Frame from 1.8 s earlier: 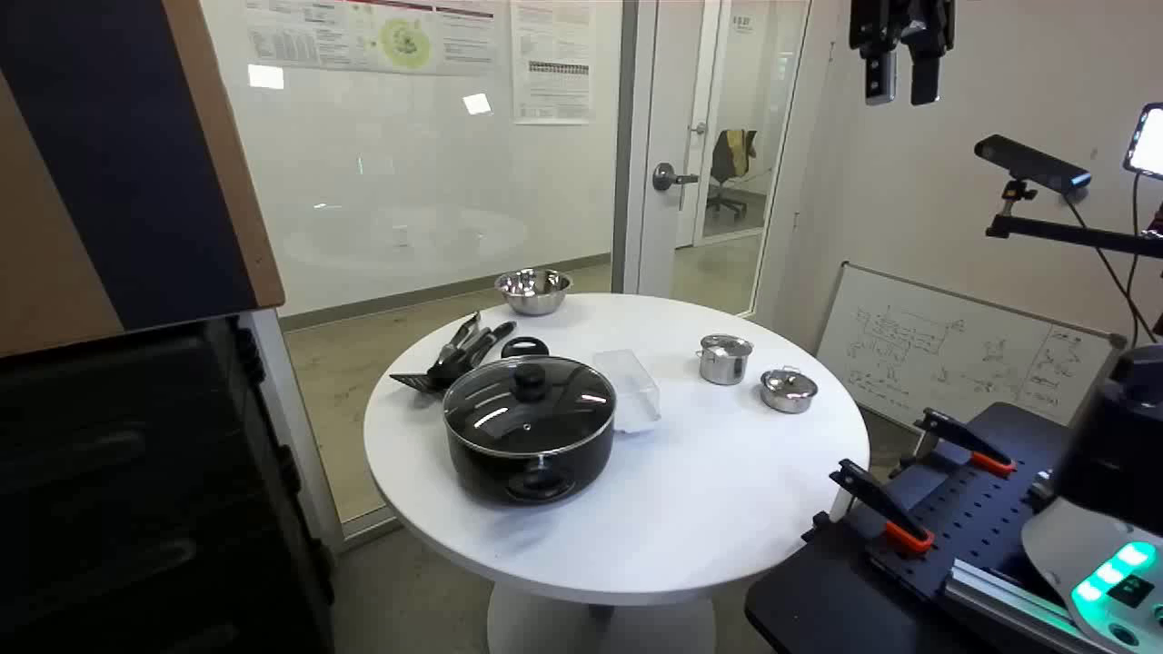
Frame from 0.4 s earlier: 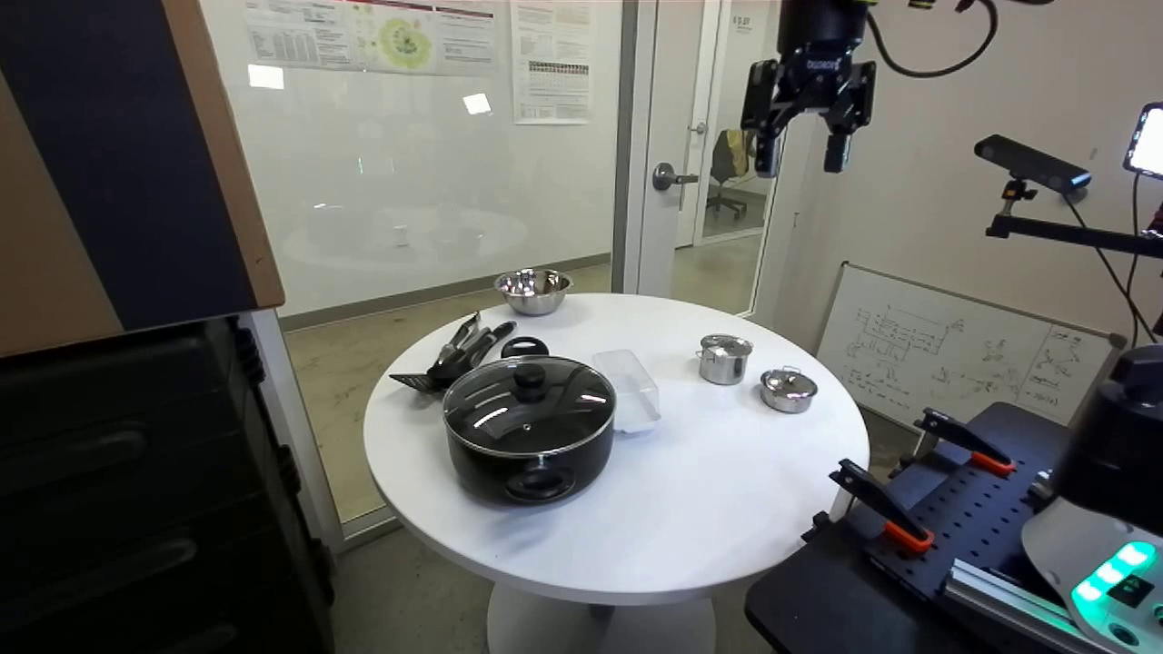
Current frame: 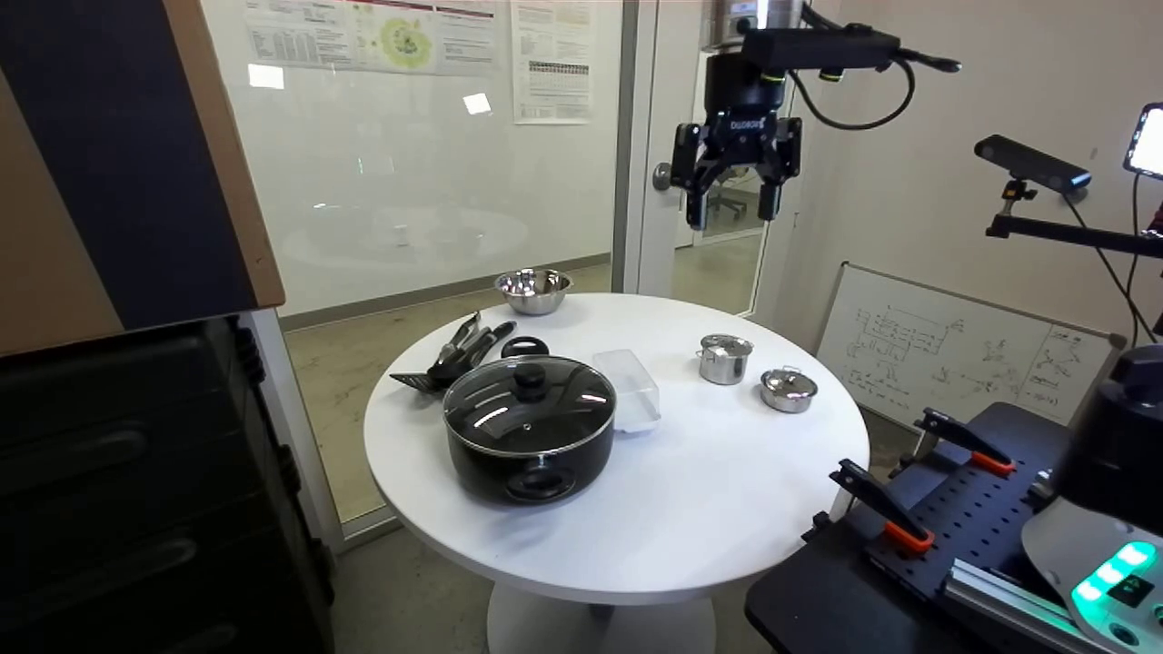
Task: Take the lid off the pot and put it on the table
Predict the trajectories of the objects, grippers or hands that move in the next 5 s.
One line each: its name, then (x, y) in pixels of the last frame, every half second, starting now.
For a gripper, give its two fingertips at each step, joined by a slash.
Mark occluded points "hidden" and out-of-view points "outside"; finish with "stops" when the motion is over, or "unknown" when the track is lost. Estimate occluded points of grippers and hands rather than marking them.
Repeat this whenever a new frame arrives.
gripper: (761, 219)/(698, 230) (695, 233)/(638, 243) (638, 245)/(583, 257) (611, 292)/(558, 316) (608, 300)/(555, 323) (602, 303)/(550, 326) (580, 310)/(530, 331) (575, 334)/(526, 357) (567, 339)/(520, 361) (564, 351)/(517, 374) (562, 356)/(517, 379)

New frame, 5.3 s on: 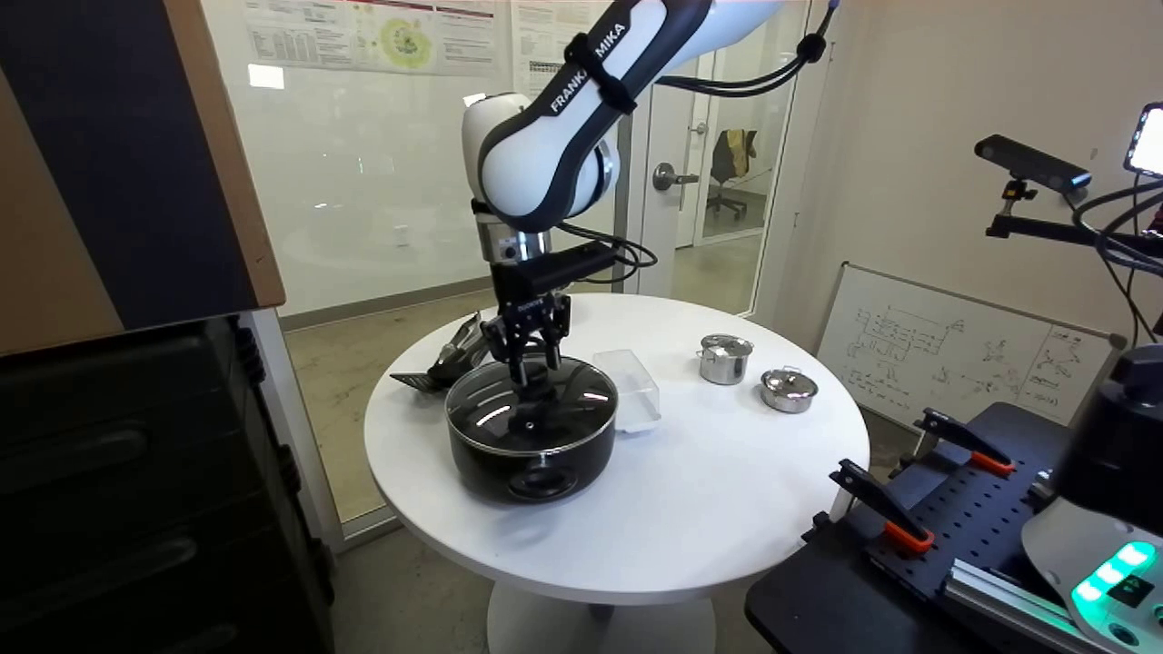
glass lid with black knob: (531, 403) (531, 402) (516, 380) (531, 362) (568, 350) (637, 335) (693, 331) (715, 369) (752, 429) (757, 427) (767, 412)
gripper: (554, 367)/(524, 382) (548, 369)/(524, 382) (541, 357)/(516, 369) (518, 306)/(492, 316) (568, 311)/(544, 323) (654, 297)/(636, 310) (703, 293)/(688, 305) (709, 327)/(696, 341) (755, 386)/(745, 404) (762, 388)/(750, 406) (771, 371)/(757, 386)

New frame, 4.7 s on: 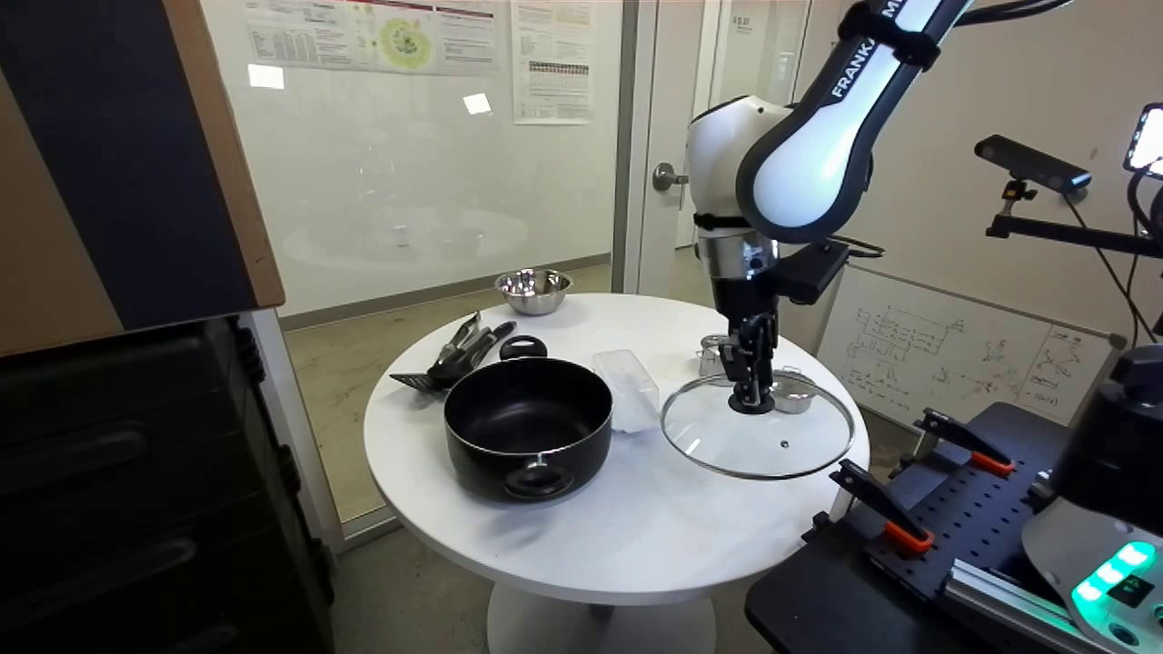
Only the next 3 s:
glass lid with black knob: (756, 423) (773, 406) (763, 420) (750, 435) (737, 449) (725, 449) (723, 449)
gripper: (763, 383)/(750, 400) (778, 368)/(763, 383) (777, 379)/(761, 393) (754, 396)/(736, 411) (748, 417)/(730, 433) (738, 410)/(717, 429) (738, 400)/(706, 430)

